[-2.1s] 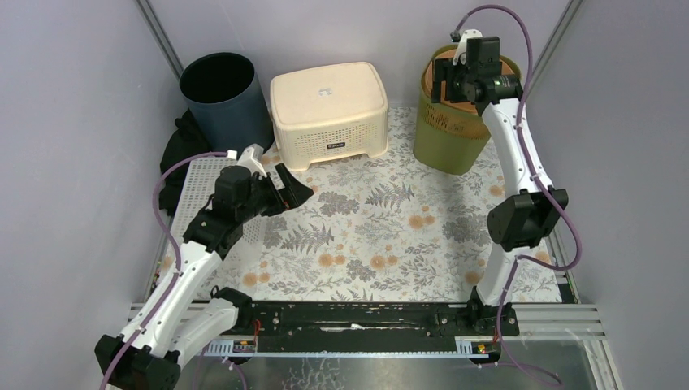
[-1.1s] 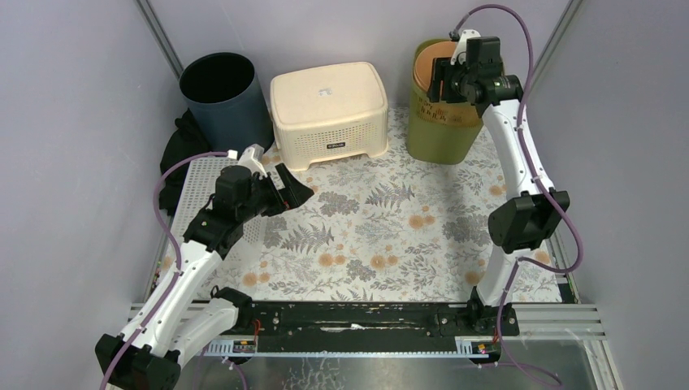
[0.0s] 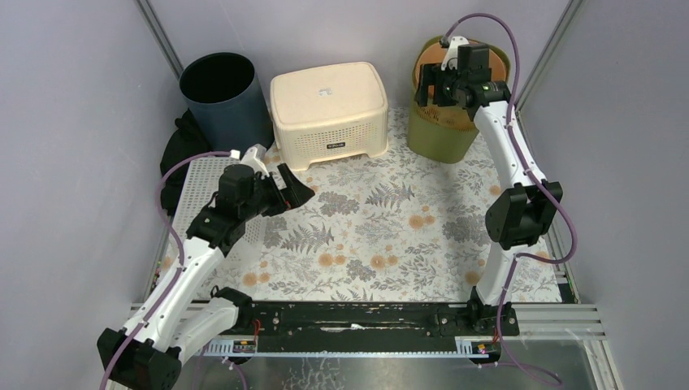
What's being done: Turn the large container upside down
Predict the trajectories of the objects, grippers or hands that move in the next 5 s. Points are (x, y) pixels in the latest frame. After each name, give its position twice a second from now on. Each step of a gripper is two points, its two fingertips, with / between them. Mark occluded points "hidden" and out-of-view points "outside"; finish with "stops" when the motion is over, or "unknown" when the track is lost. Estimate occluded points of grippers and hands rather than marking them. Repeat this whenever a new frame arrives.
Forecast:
orange printed bucket: (454, 87) (459, 94) (464, 101) (465, 108) (446, 122) (412, 144) (390, 159) stops
green mesh basket: (452, 101) (457, 108) (463, 115) (463, 122) (445, 136) (411, 156) (391, 170) stops
robot's left gripper: (290, 200)/(314, 192) (292, 202)/(316, 194) (292, 202)/(316, 194) (291, 200)/(315, 193) (290, 200)/(314, 192) (289, 200)/(312, 193) (289, 198)/(312, 192) (295, 164)/(317, 157) (335, 149)/(365, 145) (336, 155)/(371, 154) (337, 153)/(373, 152)
robot's right gripper: (416, 98)/(442, 97) (422, 103)/(441, 101) (423, 106)/(433, 105) (422, 113)/(430, 113) (401, 129)/(408, 128) (361, 160)/(369, 158) (339, 181)/(350, 177) (338, 172)/(363, 163) (390, 124)/(415, 120) (418, 126)/(438, 125) (424, 138)/(442, 137)

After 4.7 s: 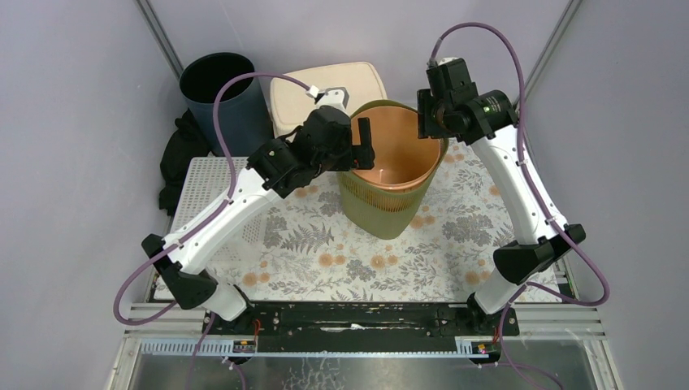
orange printed bucket: (390, 159) (390, 159) (389, 161) (389, 162) (389, 162) (390, 160) (396, 153) (398, 149) (400, 144) (403, 126) (389, 114)
robot's left gripper: (336, 154)/(371, 152) (338, 152)/(373, 151) (332, 148)/(369, 148) (334, 147)/(369, 149) (337, 148)/(359, 150) (339, 148)/(345, 149) (343, 136)/(347, 136) (344, 132)/(349, 132) (346, 128)/(350, 128) (342, 114)/(346, 114) (326, 100)/(331, 101)
robot's right gripper: (423, 130)/(442, 129) (424, 140)/(441, 139) (425, 140)/(439, 139) (424, 145)/(436, 144) (429, 145)/(434, 144) (432, 145)/(435, 145) (443, 134)/(446, 134) (447, 132)/(450, 132) (450, 129)/(453, 129) (456, 114)/(459, 114) (455, 98)/(458, 98)

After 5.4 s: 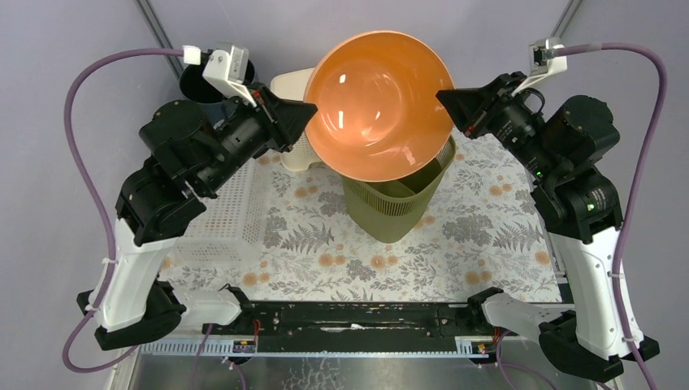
orange printed bucket: (379, 106) (346, 104) (312, 138) (306, 179) (319, 207) (333, 213) (348, 208) (364, 191) (379, 174) (385, 178) (388, 185)
green mesh basket: (395, 173) (395, 173) (395, 173) (395, 172) (398, 169) (406, 162) (416, 151) (422, 135) (434, 121) (438, 116) (438, 115)
robot's left gripper: (307, 101)/(312, 102) (277, 106)/(282, 106) (242, 141)/(247, 140) (254, 188)/(259, 187) (270, 215)/(275, 214) (280, 221)/(285, 220) (301, 212)/(310, 211) (317, 190)/(325, 189) (331, 171)/(339, 170) (340, 163)/(349, 162) (340, 188)/(351, 188)
robot's right gripper: (440, 90)/(444, 90) (404, 81)/(407, 81) (346, 111)/(349, 110) (346, 160)/(350, 159) (361, 189)/(365, 188) (368, 193)/(372, 192) (389, 182)/(392, 182) (401, 162)/(405, 162) (414, 143)/(418, 144) (422, 145)/(426, 145) (430, 165)/(433, 166)

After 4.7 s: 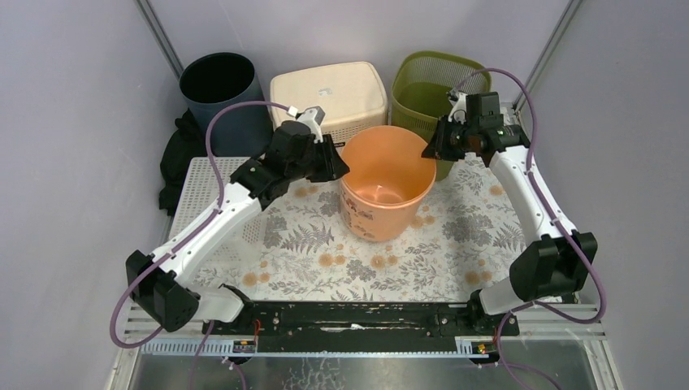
orange printed bucket: (385, 183) (390, 187) (395, 191) stops
robot's left gripper: (340, 170)/(349, 169) (334, 199)/(349, 200) (321, 208)/(345, 211) (315, 206)/(339, 212) (311, 205)/(335, 212) (302, 204)/(326, 212) (291, 204)/(317, 211) (283, 212)/(309, 217) (284, 218)/(310, 222) stops
robot's right gripper: (424, 154)/(427, 155) (434, 173)/(437, 173) (439, 172)/(445, 173) (434, 167)/(456, 172) (434, 154)/(465, 161) (425, 151)/(453, 156) (382, 148)/(403, 150) (349, 156)/(379, 157) (341, 176)/(374, 174) (342, 177)/(376, 175) (344, 182)/(377, 181)

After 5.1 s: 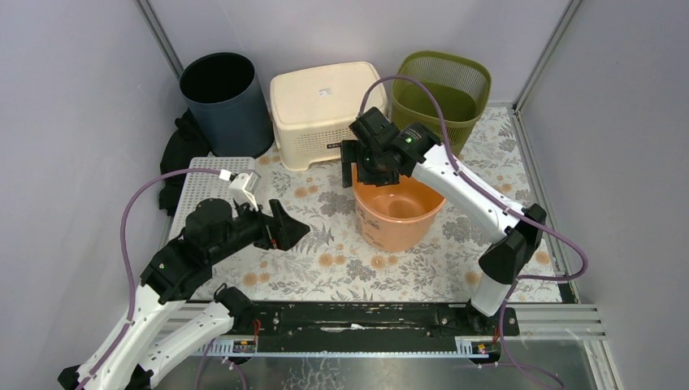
orange printed bucket: (399, 194) (399, 194) (400, 194) (401, 197) (394, 203) (387, 209) (379, 210) (363, 205) (347, 201) (335, 200) (326, 200)
robot's left gripper: (285, 223)/(311, 227) (287, 224)/(312, 229) (288, 226)/(313, 231) (288, 226)/(313, 231) (288, 226)/(313, 232) (289, 226)/(314, 231) (290, 223)/(315, 228) (289, 218)/(314, 223) (281, 214)/(306, 218) (271, 209)/(296, 214) (262, 201)/(287, 206)
robot's right gripper: (344, 185)/(375, 184) (341, 197)/(364, 194) (352, 197)/(358, 196) (355, 197)/(357, 196) (353, 193)/(355, 193) (351, 194)/(353, 193) (365, 195)/(367, 195) (373, 186)/(374, 187) (372, 178)/(372, 179) (367, 174)/(367, 175) (364, 171)/(363, 172)

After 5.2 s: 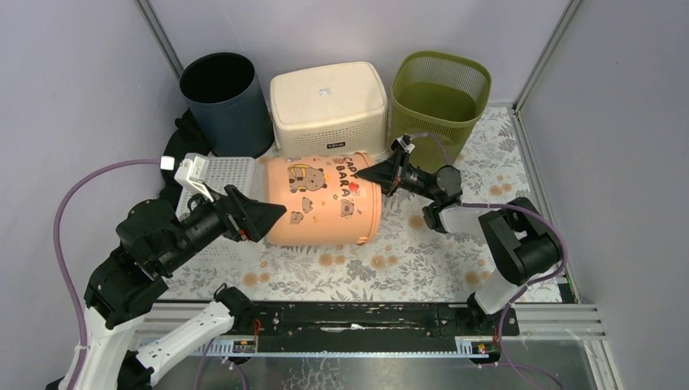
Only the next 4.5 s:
orange printed bucket: (322, 200) (297, 206) (280, 204) (268, 204) (264, 207) (269, 212) stops
robot's right gripper: (357, 173)/(356, 174) (330, 179)/(329, 180) (310, 177)/(310, 178) (300, 175)/(299, 176) (296, 180)/(296, 182) (303, 189)/(300, 196) (310, 197)/(308, 209) (316, 205)/(315, 217) (320, 209)/(320, 219) (324, 212)/(324, 221)

